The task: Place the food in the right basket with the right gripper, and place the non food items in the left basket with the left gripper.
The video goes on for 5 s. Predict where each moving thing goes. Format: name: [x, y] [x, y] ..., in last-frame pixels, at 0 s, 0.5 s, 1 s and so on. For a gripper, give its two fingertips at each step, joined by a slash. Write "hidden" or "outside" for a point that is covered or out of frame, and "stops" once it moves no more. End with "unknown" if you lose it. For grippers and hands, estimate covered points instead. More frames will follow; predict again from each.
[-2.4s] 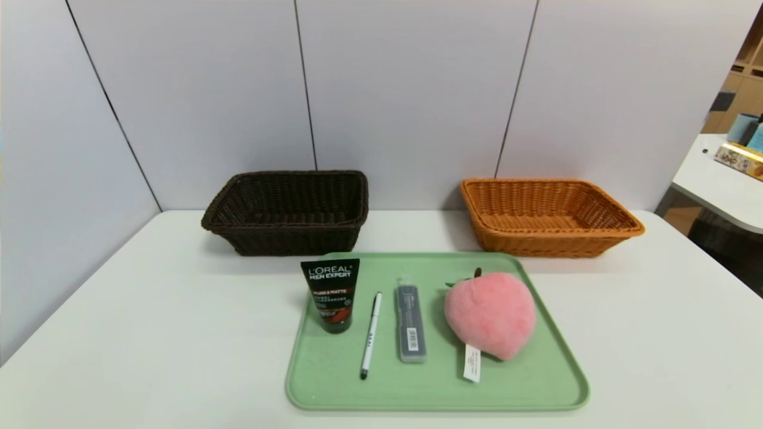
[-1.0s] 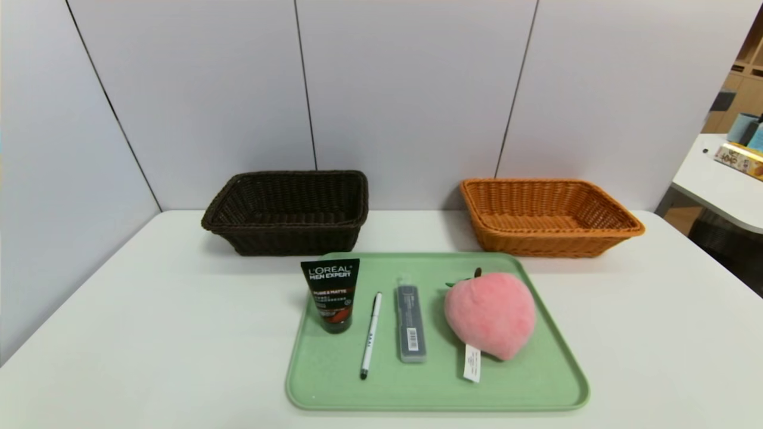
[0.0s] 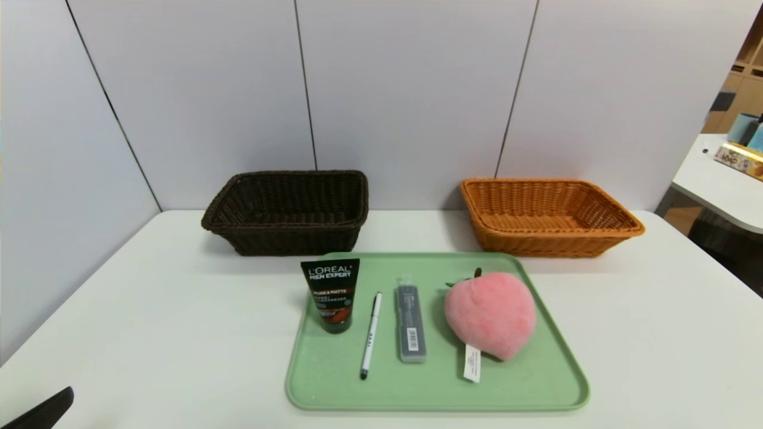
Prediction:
robot's left gripper: outside/[65, 385] [57, 313]/[133, 318] [123, 275]/[180, 285] [205, 272]/[247, 303] [254, 281]/[287, 323] [297, 282]/[325, 328] [310, 283]/[335, 327] [327, 278]/[350, 320] [343, 276]/[366, 318] [350, 285]/[361, 306] [351, 280]/[356, 288]
robot's right gripper: outside [752, 352]/outside [682, 291]/[737, 275] [646, 291]/[693, 265] [610, 303]/[648, 266] [595, 315]/[632, 275] [597, 318]/[634, 277] [601, 317]/[638, 275] stops

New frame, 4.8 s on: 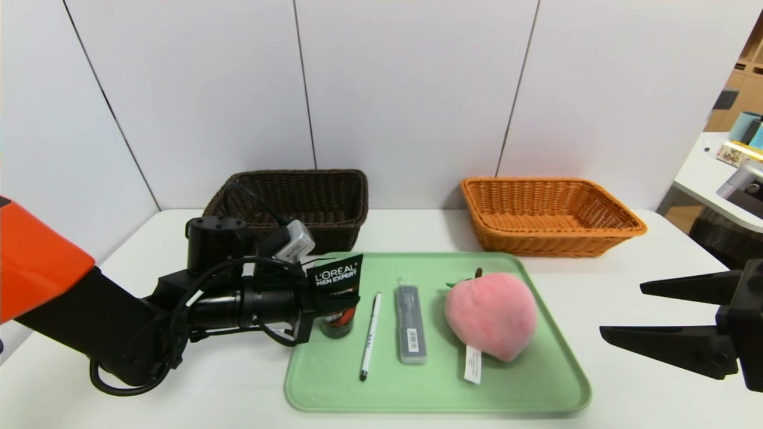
black L'Oreal face wash tube: [335, 294] [329, 258] [311, 203] [288, 174] [282, 184] [276, 194] [282, 197] [277, 203] [268, 213] hidden hidden
robot's left gripper: [353, 288]/[357, 296] [348, 255]/[353, 262] [326, 191]/[332, 197] [299, 163]/[305, 167] [288, 174]/[294, 176] [282, 181]/[290, 184] [272, 171]/[292, 178] [252, 116]/[280, 127] [298, 126]/[332, 135] [337, 184]/[393, 203] [337, 232]/[403, 259]
robot's right gripper: [604, 319]/[640, 278] [607, 323]/[643, 281] [610, 322]/[646, 280] [610, 323]/[647, 281] [610, 327]/[648, 287] [611, 330]/[649, 289] [613, 330]/[651, 289] [622, 338]/[660, 296] [619, 328]/[657, 287] [619, 330]/[658, 289] [619, 338]/[658, 297]

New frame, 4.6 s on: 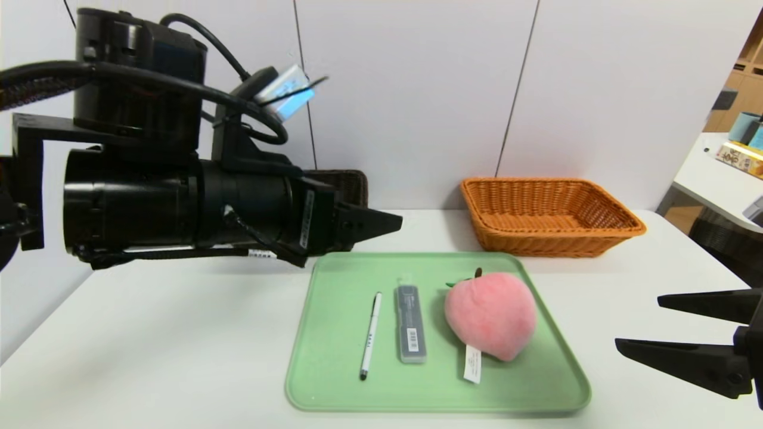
robot's left gripper: [337, 197]/[397, 217] [339, 238]/[404, 264] [348, 265]/[410, 284] [338, 275]/[398, 298] [330, 281]/[392, 299] [334, 301]/[395, 313] [330, 301]/[390, 312] [331, 308]/[390, 320] [332, 311]/[390, 323] [340, 314]/[381, 322] [359, 318]/[361, 318]
robot's right gripper: [619, 332]/[658, 291] [619, 339]/[658, 297] [619, 340]/[658, 299] [620, 346]/[659, 304] [624, 354]/[663, 310] stops

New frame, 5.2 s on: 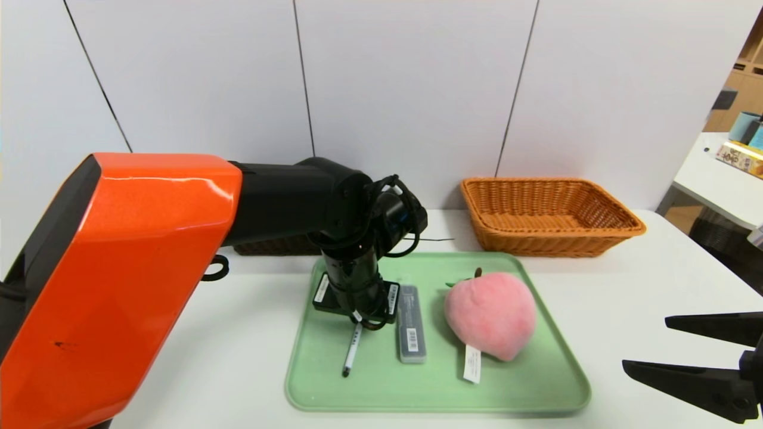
white pen: [356, 334] [343, 297] [302, 217] [282, 174] [286, 175] [287, 185] hidden hidden hidden hidden hidden
robot's left gripper: [359, 318]/[361, 318] [352, 283]/[354, 284] [300, 198]/[302, 199] [284, 163]/[285, 165] [288, 173]/[289, 175] [295, 190]/[295, 192] [298, 198]/[300, 211] [291, 174]/[305, 203] [318, 169]/[360, 190] [341, 216]/[404, 228] [351, 265]/[417, 271]

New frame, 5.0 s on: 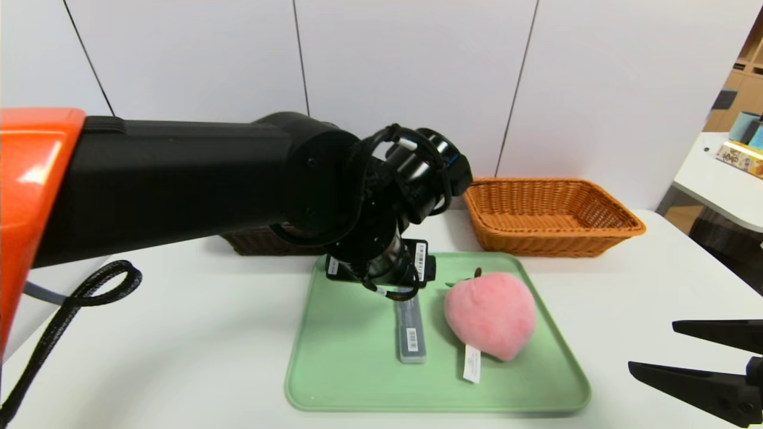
grey plastic case with barcode: [410, 322] [410, 322] [410, 322] [410, 322] [410, 322] [410, 322] [410, 322] [410, 322] [409, 321] [404, 317] [396, 305]
robot's left gripper: [351, 265]/[417, 271] [361, 291]/[423, 299] [363, 302]/[423, 310] [367, 304]/[426, 313] [369, 309]/[428, 317] [368, 308]/[426, 315] [369, 309]/[429, 312] [368, 310]/[427, 314] [369, 312]/[427, 316] [383, 313]/[413, 316] [389, 308]/[407, 309]

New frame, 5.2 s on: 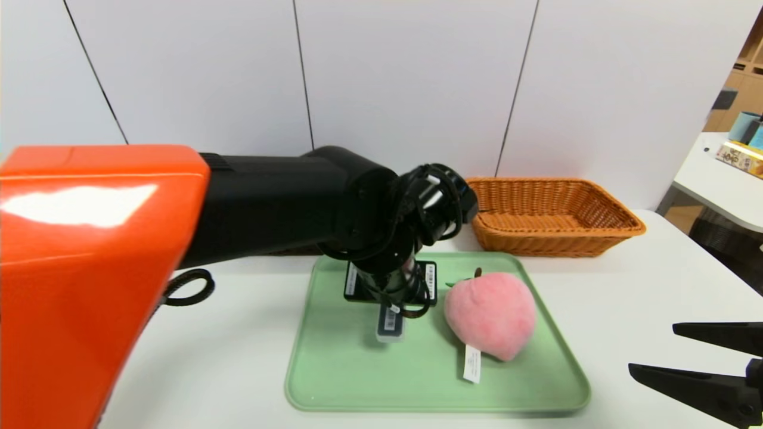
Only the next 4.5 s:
grey plastic case with barcode: [393, 300] [330, 222] [276, 171] [273, 173] [282, 194] [303, 208] [316, 214] stops
robot's left gripper: [385, 293]/[404, 294] [318, 205]/[337, 212] [269, 154]/[281, 166] [270, 169]/[273, 184] [285, 187]/[287, 200] [290, 189]/[295, 210] [276, 155]/[294, 185] [267, 179]/[303, 201] [251, 240]/[301, 258] [282, 268]/[329, 314]
robot's right gripper: [632, 357]/[672, 319] [634, 358]/[674, 319] [635, 358]/[675, 319] [634, 362]/[674, 323] [634, 363]/[675, 325] [633, 366]/[675, 328] [635, 363]/[676, 325] [625, 331]/[667, 297] [570, 302]/[612, 273] [506, 283]/[551, 259]

